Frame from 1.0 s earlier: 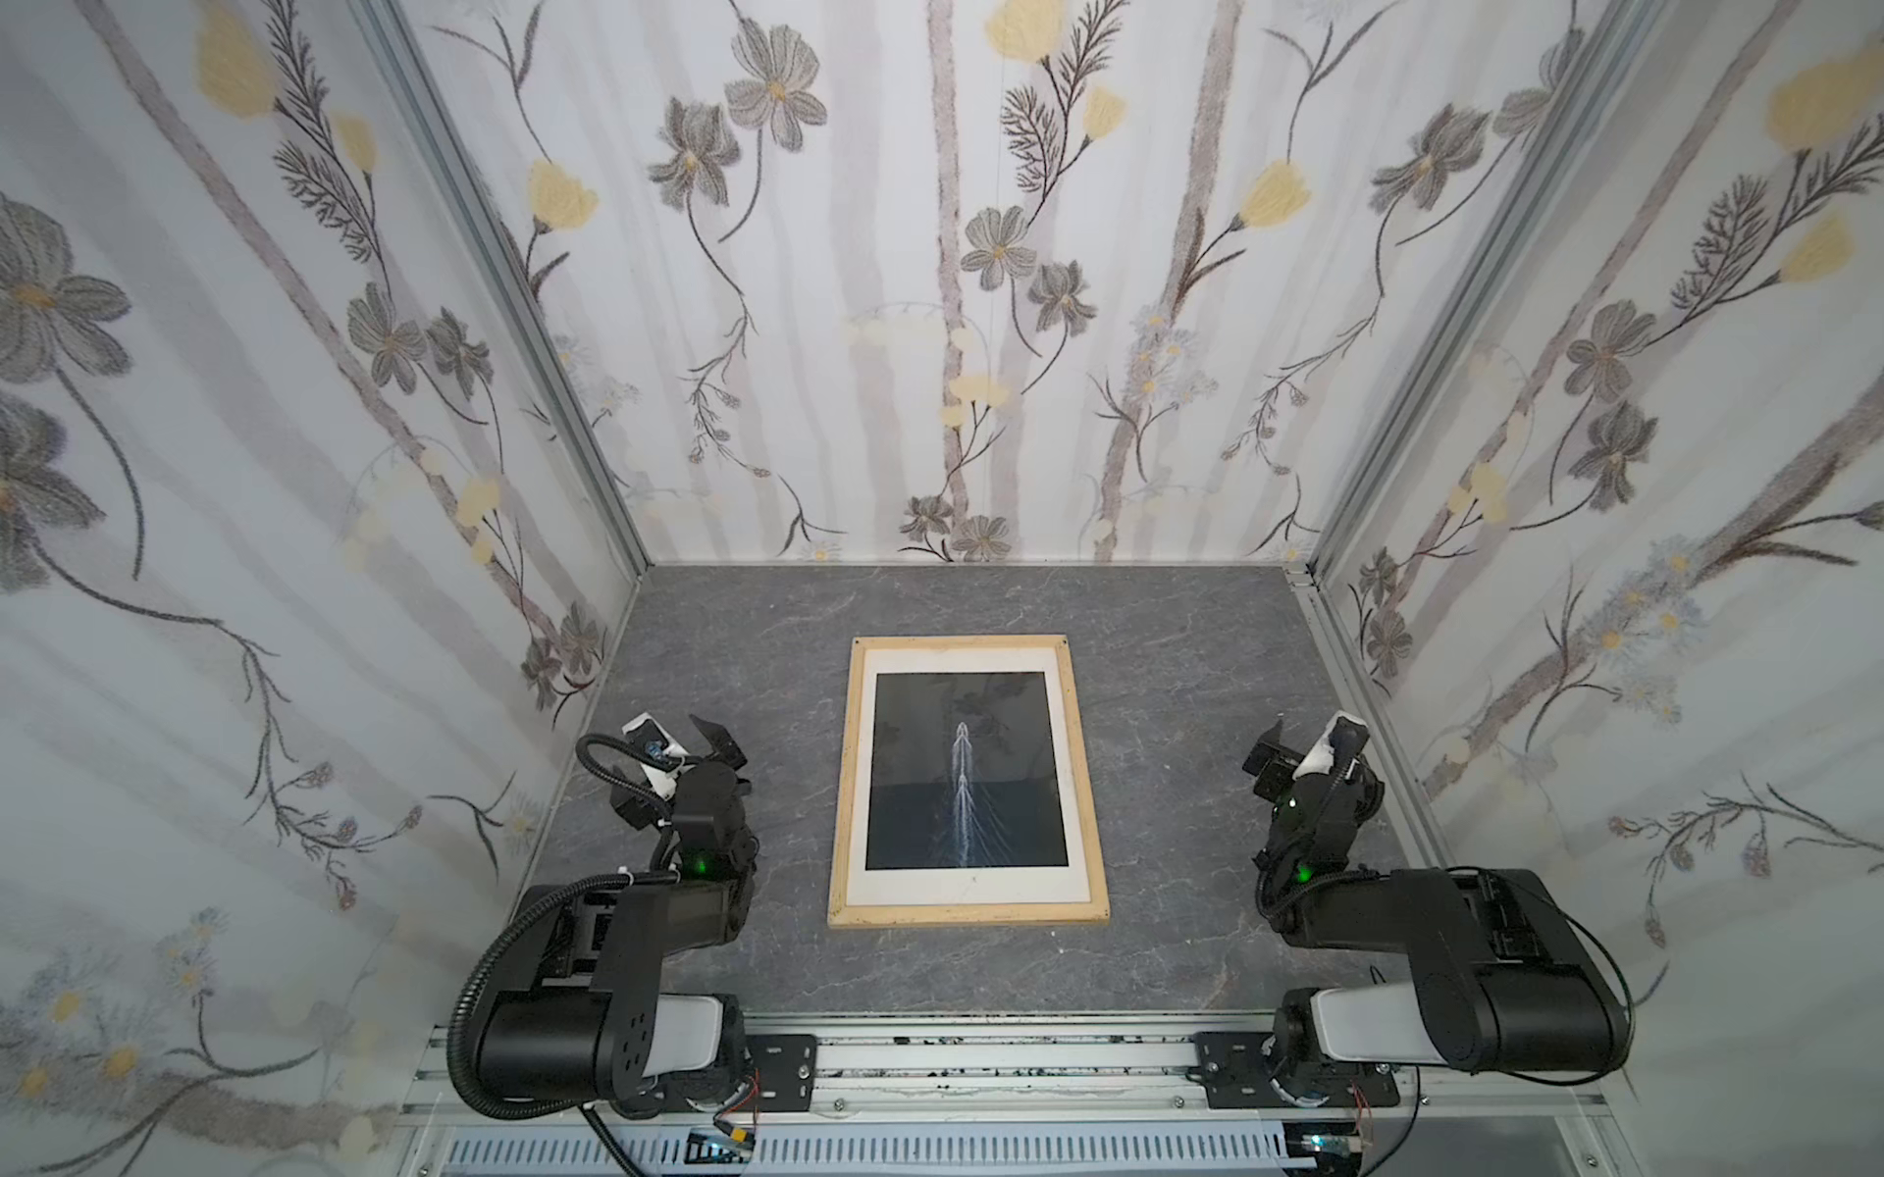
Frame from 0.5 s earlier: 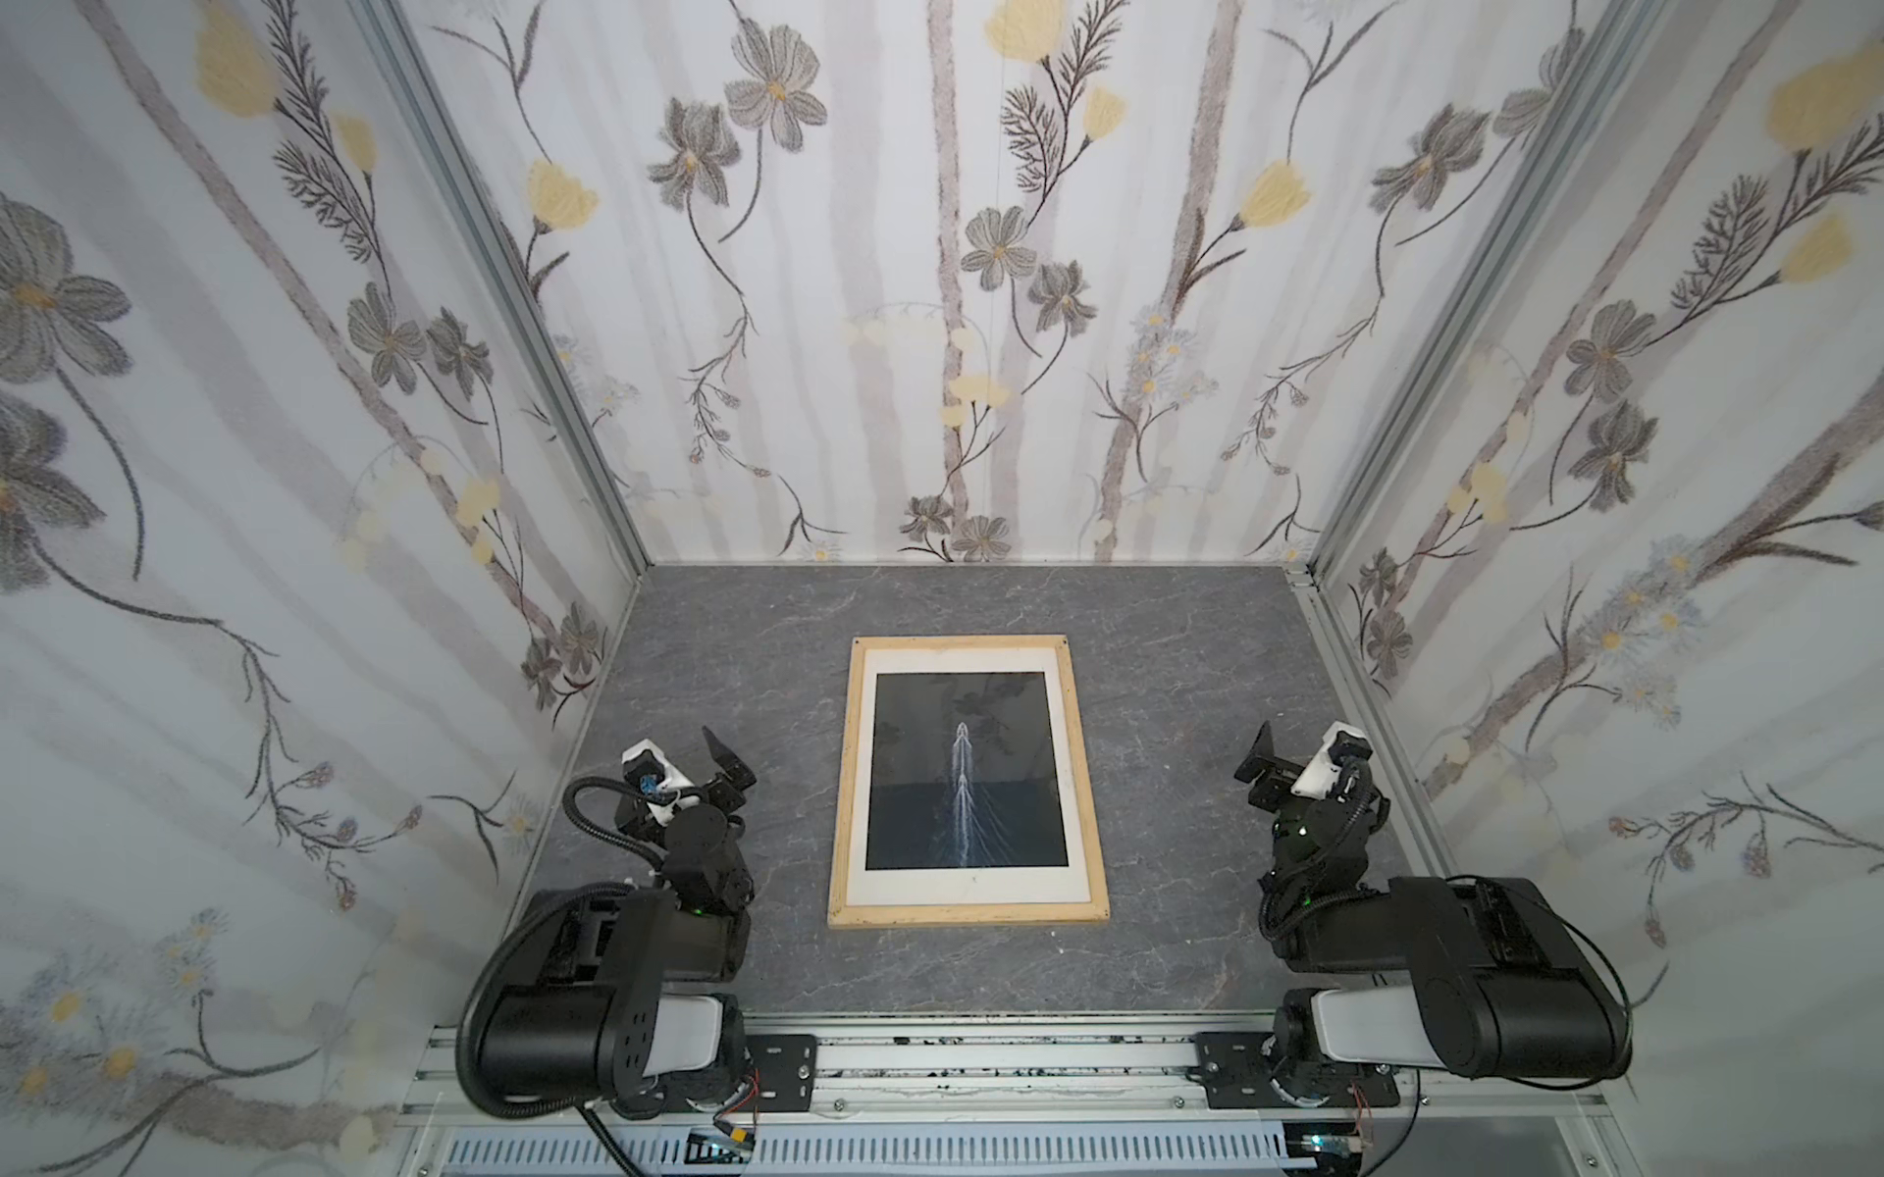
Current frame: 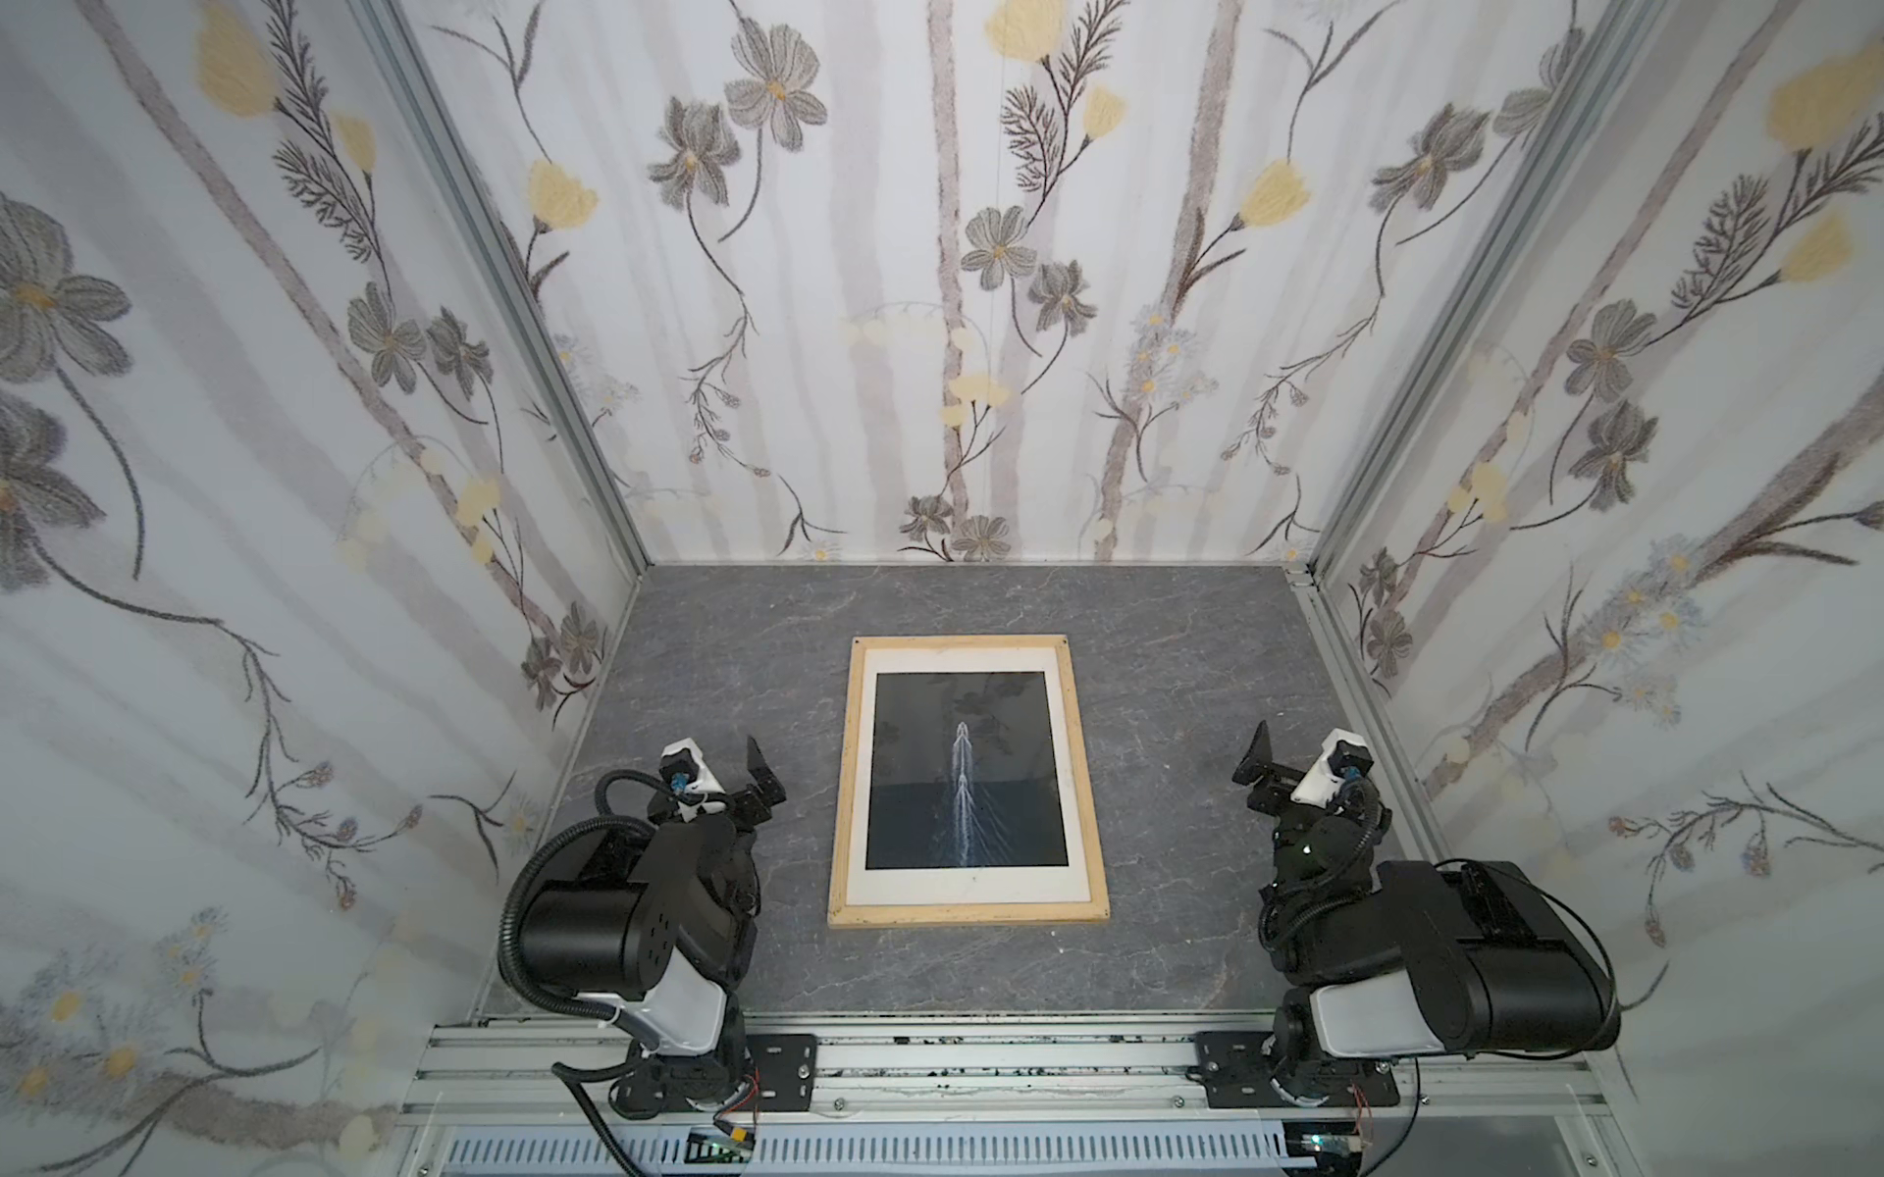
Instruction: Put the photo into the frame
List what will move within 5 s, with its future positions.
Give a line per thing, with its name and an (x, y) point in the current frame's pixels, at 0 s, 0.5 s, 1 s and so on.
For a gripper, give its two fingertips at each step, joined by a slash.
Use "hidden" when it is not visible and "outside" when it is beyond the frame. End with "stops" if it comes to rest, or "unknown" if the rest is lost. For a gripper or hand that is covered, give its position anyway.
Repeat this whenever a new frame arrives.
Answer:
robot's left gripper: (674, 766)/(747, 742) (713, 752)/(788, 746) (702, 710)/(774, 700) stops

